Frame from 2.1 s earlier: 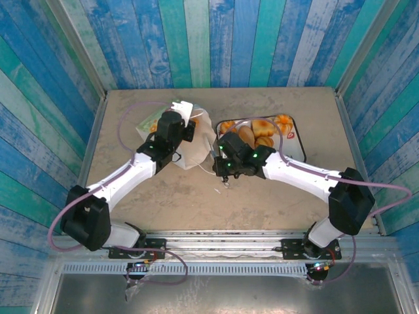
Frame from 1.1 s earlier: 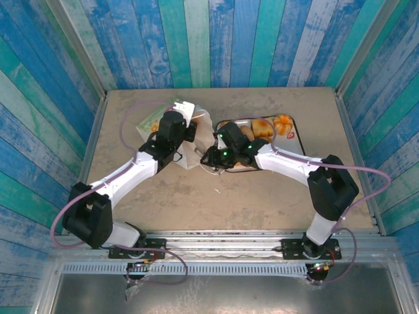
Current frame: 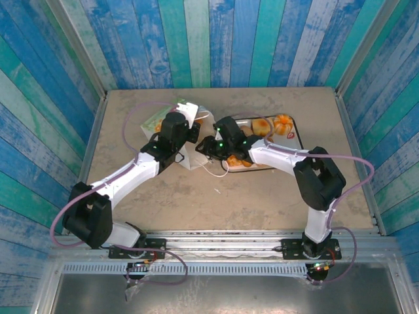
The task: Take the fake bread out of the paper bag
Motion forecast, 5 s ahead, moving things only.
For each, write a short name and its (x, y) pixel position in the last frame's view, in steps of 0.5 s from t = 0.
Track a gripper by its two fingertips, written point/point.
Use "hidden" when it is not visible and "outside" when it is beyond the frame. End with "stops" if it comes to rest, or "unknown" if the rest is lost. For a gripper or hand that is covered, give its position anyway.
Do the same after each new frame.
metal tongs: (196, 145) (195, 145) (200, 148) (234, 149) (268, 151) (294, 151) (301, 149) (294, 147) (289, 146) (286, 144) (285, 142)
brown croissant: (193, 125) (193, 125) (191, 126) (227, 125) (262, 124) (290, 124) (298, 127) (287, 129) hidden hidden hidden
robot's left gripper: (194, 118)/(194, 118) (194, 119)/(194, 119) (191, 118)/(191, 118) (184, 116)/(184, 116) stops
robot's right gripper: (197, 149)/(205, 152) (199, 150)/(205, 153) (200, 152)/(205, 153) (218, 159)/(224, 159) (249, 157)/(256, 157) (295, 159)/(303, 159) (301, 159)/(309, 159) (298, 159)/(306, 158) (292, 158)/(300, 157) (280, 157)/(290, 154) (279, 156)/(290, 153)

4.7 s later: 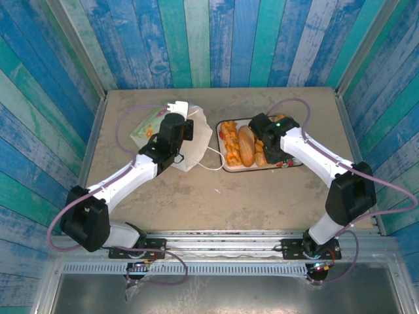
metal tongs: (285, 143) (285, 142) (279, 137) (278, 135) (280, 135) (290, 146) (291, 153) (290, 154) (297, 154) (306, 151) (304, 154)
robot's right gripper: (279, 157)/(289, 154) (280, 155)/(290, 152) (269, 149)/(276, 147) (274, 152)/(280, 150) (272, 148)/(279, 147) (291, 154)/(298, 155) (287, 165)/(293, 165) (285, 163)/(291, 164) (293, 162)/(299, 163) (301, 161)/(307, 163) (299, 165)/(304, 167)

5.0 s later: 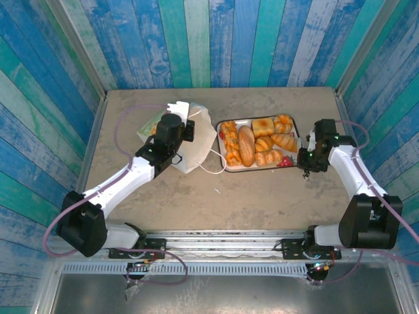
floral paper bag: (180, 136) (180, 136) (181, 136) (183, 137) (184, 138) (182, 137) (183, 137) (185, 135) (183, 132) (179, 129) (175, 126)
metal tongs: (304, 154) (303, 159) (301, 161) (282, 155) (239, 159) (218, 164) (200, 162) (192, 152) (187, 145) (185, 141) (183, 137)
robot's left gripper: (187, 116)/(187, 116) (187, 116)/(187, 116) (188, 116)/(188, 116) (187, 118)/(187, 118) (190, 124)/(190, 124) (191, 125)/(191, 125) (192, 125)/(192, 125) (198, 128)/(198, 128) stops
robot's right gripper: (299, 166)/(304, 167) (297, 169)/(302, 171) (299, 169)/(304, 171) (278, 161)/(283, 162) (239, 167)/(244, 167) (217, 178)/(221, 178) (198, 168)/(204, 169) (195, 159)/(200, 161) (189, 156)/(195, 159) (185, 152)/(191, 156) (182, 151)/(188, 153)

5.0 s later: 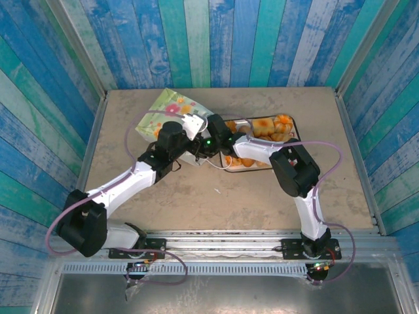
floral paper bag: (175, 126) (181, 132) (181, 135) (180, 133) (178, 132) (176, 131) stops
metal tongs: (183, 137) (187, 144) (196, 156) (205, 159) (214, 162) (225, 165) (247, 164) (279, 160) (279, 164) (279, 169) (278, 169)
yellow braided bread: hidden hidden hidden hidden hidden (212, 138) (236, 133) (276, 129) (273, 136) (272, 143) (272, 143)
robot's left gripper: (202, 129)/(202, 129) (201, 131)/(201, 131) (198, 132)/(198, 132) (197, 132)/(197, 132) (196, 126)/(196, 126) (194, 122)/(194, 122) stops
robot's right gripper: (182, 151)/(188, 153) (187, 154)/(191, 156) (197, 166)/(201, 167) (202, 170)/(206, 171) (212, 173)/(216, 174) (224, 176)/(228, 177) (242, 173)/(247, 174) (275, 169)/(279, 171) (274, 171)/(278, 173) (274, 176)/(278, 178) (275, 175)/(281, 179)

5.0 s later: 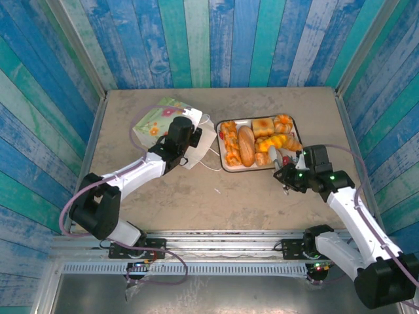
floral paper bag: (175, 131) (177, 130) (182, 124) (186, 116) (186, 114) (186, 115) (184, 116) (187, 124) stops
metal tongs: (278, 169) (285, 166) (284, 167) (275, 170) (264, 171) (257, 176) (259, 183) (263, 188) (264, 192) (270, 196) (277, 195)
robot's left gripper: (193, 123)/(193, 123) (191, 119)/(191, 119) (182, 112)/(182, 112) (168, 99)/(168, 99) (163, 98)/(163, 98) (166, 99)/(167, 96) (162, 104)/(173, 91) (160, 107)/(171, 95) (157, 108)/(169, 96) (147, 111)/(160, 100) (144, 116)/(158, 107)
robot's right gripper: (275, 175)/(281, 179) (282, 172)/(287, 175) (281, 173)/(285, 175) (271, 177)/(276, 178) (260, 177)/(265, 178) (253, 185)/(259, 184) (256, 190)/(261, 190) (259, 196)/(264, 196) (260, 202)/(266, 202) (265, 209)/(270, 209) (276, 207)/(282, 208)

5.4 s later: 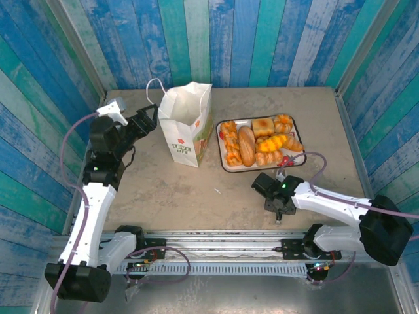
robot's left gripper: (140, 115)/(156, 106) (140, 116)/(156, 107) (137, 116)/(154, 107) (119, 122)/(137, 111) (102, 151)/(118, 134) (116, 149)/(136, 138) (128, 144)/(150, 141) (132, 142)/(154, 140) stops
robot's right gripper: (276, 204)/(284, 206) (276, 205)/(287, 207) (269, 200)/(294, 204) (284, 165)/(311, 172) (296, 147)/(324, 152) (296, 145)/(323, 148) (292, 145)/(318, 147) (287, 147)/(312, 148) (295, 145)/(320, 148) (290, 143)/(313, 144) (289, 140)/(313, 141)

